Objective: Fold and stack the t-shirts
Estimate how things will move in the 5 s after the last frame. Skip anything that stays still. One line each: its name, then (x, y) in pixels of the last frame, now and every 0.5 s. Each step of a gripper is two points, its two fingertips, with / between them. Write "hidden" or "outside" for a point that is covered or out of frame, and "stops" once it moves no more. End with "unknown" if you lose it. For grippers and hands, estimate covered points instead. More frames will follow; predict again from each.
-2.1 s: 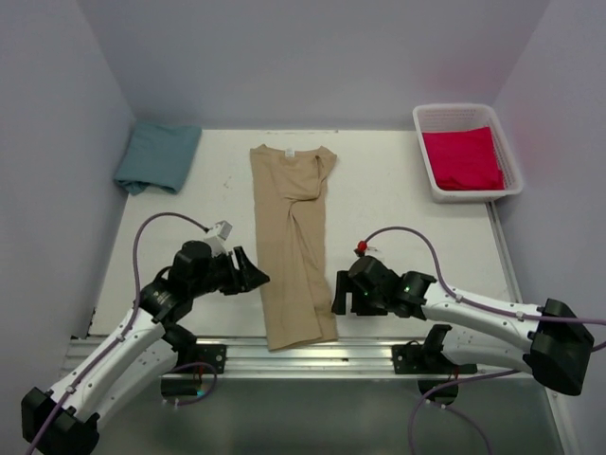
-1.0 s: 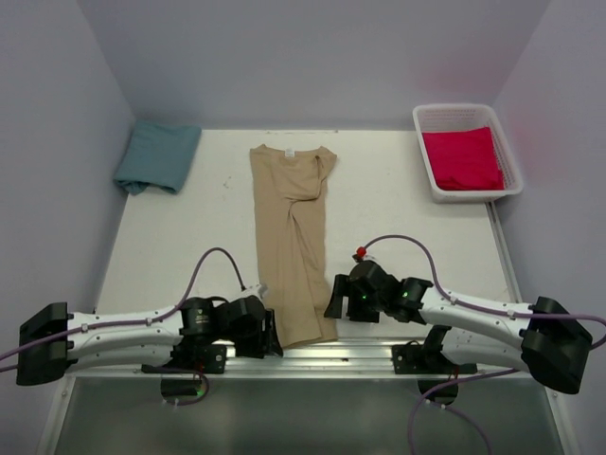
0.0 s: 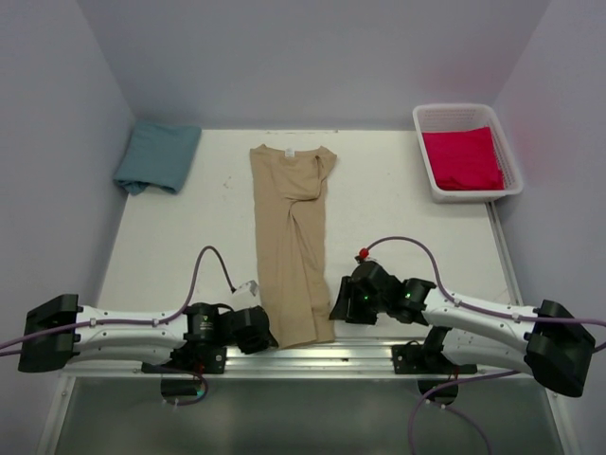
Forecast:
tan t-shirt: (294, 245) (293, 244) (293, 243) (292, 237) (291, 227) (291, 217) (290, 210) (289, 207) (289, 204) stops
robot's left gripper: (274, 343)/(276, 343) (273, 341)/(273, 341) (270, 339)/(270, 339) (270, 327)/(270, 327) (259, 307)/(259, 307) (264, 278)/(264, 278) (261, 238)/(261, 238) (254, 227)/(254, 227) (258, 211)/(258, 211) (239, 189)/(267, 184) (238, 172)/(265, 167)
robot's right gripper: (330, 318)/(345, 320) (318, 336)/(331, 339) (325, 340)/(325, 340) (322, 326)/(322, 326) (323, 301)/(323, 301) (323, 277)/(323, 277) (324, 246)/(324, 246) (315, 218)/(315, 218) (317, 207)/(317, 207) (304, 183)/(329, 182) (331, 175)/(331, 175)

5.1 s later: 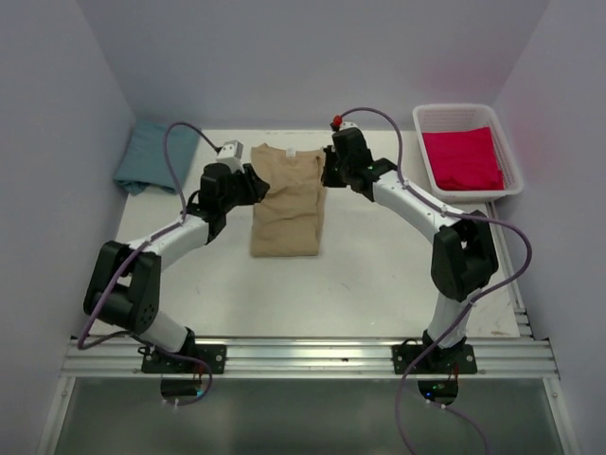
tan t-shirt: (289, 201) (289, 201) (288, 196) (288, 194) (291, 194) (293, 193) (295, 194) (297, 200) (298, 209) (300, 216) (301, 208)
robot's left gripper: (260, 186)/(268, 185) (277, 201)/(277, 201) (280, 188)/(280, 188) (277, 176)/(277, 176) (245, 176)/(252, 174) (246, 235)/(257, 233) (258, 234)/(268, 232) (266, 244)/(272, 243) (271, 268)/(271, 268) (268, 256)/(268, 256) (272, 212)/(272, 212)
robot's right gripper: (323, 178)/(323, 178) (297, 201)/(297, 201) (291, 191)/(291, 191) (302, 188)/(302, 188) (302, 187)/(315, 186) (307, 251)/(330, 251) (310, 253)/(333, 255) (303, 235)/(313, 241) (317, 256)/(317, 256) (324, 250)/(324, 250) (320, 208)/(320, 208)

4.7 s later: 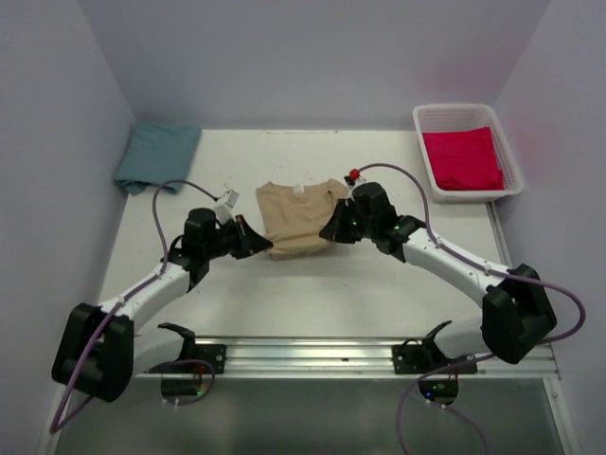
tan t-shirt: (300, 218) (301, 203) (300, 174) (301, 156) (301, 156) (301, 163) (302, 190) (309, 231) (320, 247) (319, 246) (313, 232)
robot's left gripper: (270, 243)/(270, 243) (273, 201)/(273, 201) (275, 171)/(275, 171) (236, 147)/(252, 133) (274, 139)/(274, 139) (295, 162)/(295, 162) (285, 205)/(285, 205) (290, 271)/(290, 271) (293, 250)/(293, 250) (286, 261)/(286, 261) (275, 267)/(275, 267)
robot's right gripper: (322, 233)/(322, 233) (321, 199)/(321, 199) (321, 166)/(321, 166) (333, 142)/(354, 152) (328, 130)/(328, 130) (321, 161)/(321, 161) (319, 199)/(319, 199) (339, 244)/(339, 244) (350, 238)/(350, 238) (319, 245)/(319, 245) (309, 229)/(309, 229)

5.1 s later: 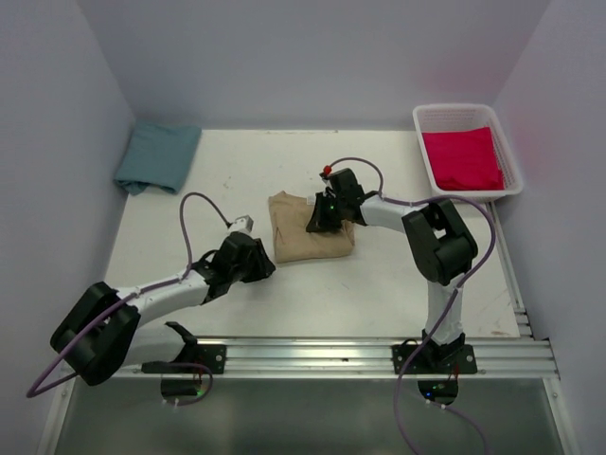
tan t-shirt: (312, 228) (312, 228) (314, 228) (317, 229) (318, 233) (287, 207) (227, 134) (183, 96) (159, 107) (167, 141) (142, 109)
robot's left gripper: (264, 269)/(273, 267) (250, 242)/(274, 233) (288, 224)/(305, 221) (308, 230)/(309, 230) (308, 237)/(308, 237) (283, 191)/(284, 191) (221, 133)/(222, 132) (174, 84)/(175, 83) (146, 100)/(146, 99) (159, 145)/(160, 144) (145, 118)/(145, 117)
robot's right gripper: (309, 229)/(309, 229) (310, 229)/(310, 229) (310, 228)/(310, 228) (312, 228)/(312, 228) (314, 227)/(325, 227) (340, 203)/(357, 202) (343, 229)/(360, 228) (344, 242)/(361, 241) (340, 242)/(355, 241) (335, 241)/(350, 240) (336, 237)/(351, 236)

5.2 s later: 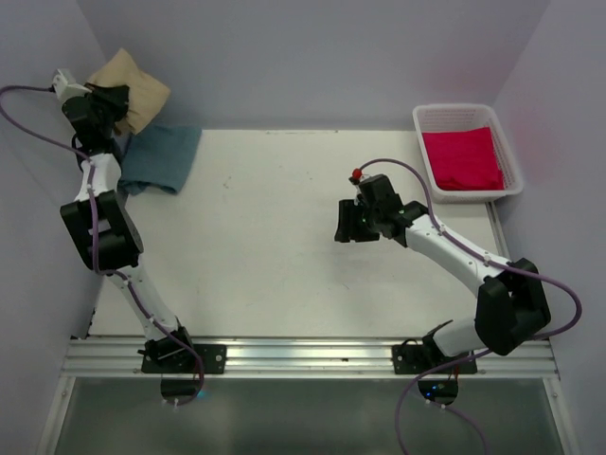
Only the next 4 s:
tan t-shirt: (129, 91) (155, 145) (163, 161) (164, 162) stops
robot's left gripper: (125, 89)/(125, 88) (163, 160)/(164, 159) (167, 168)/(169, 161) (146, 144)/(150, 124) (167, 130)/(167, 130) (169, 163)/(169, 163) (172, 159)/(175, 151) (220, 133)/(241, 126) (261, 201)/(286, 208)
robot's right gripper: (336, 238)/(351, 237) (336, 239)/(351, 238) (340, 244)/(355, 243) (337, 248)/(352, 247) (346, 256)/(346, 256) (348, 259)/(348, 259) (343, 239)/(367, 237) (364, 209)/(399, 208) (384, 197)/(420, 198)

